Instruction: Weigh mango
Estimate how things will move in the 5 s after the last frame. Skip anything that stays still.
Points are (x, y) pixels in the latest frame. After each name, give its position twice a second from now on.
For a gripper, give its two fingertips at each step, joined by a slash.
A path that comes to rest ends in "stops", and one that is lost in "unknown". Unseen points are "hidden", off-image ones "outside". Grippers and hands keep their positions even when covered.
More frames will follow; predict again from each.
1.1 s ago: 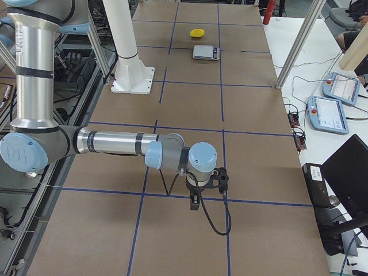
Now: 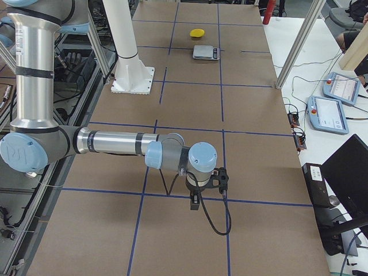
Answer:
yellow mango: (197, 33) (197, 33) (197, 33) (197, 33) (196, 31) (202, 30) (207, 31) (206, 38) (205, 44) stops
right gripper: outside outside outside (200, 37)/(200, 33) (199, 34)/(199, 30) (206, 33)/(205, 29) (211, 35)/(211, 31) (210, 42)/(210, 37) (209, 48)/(209, 43) (210, 48)/(210, 43) (213, 35)/(213, 30)

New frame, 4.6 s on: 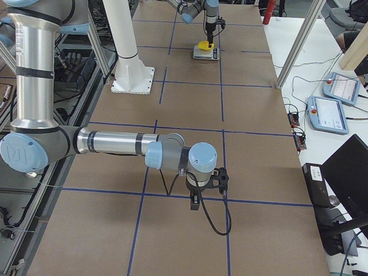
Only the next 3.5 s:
right gripper: (210, 47)/(210, 42) (214, 30)/(214, 25) (219, 13)/(219, 9) outside outside outside outside outside

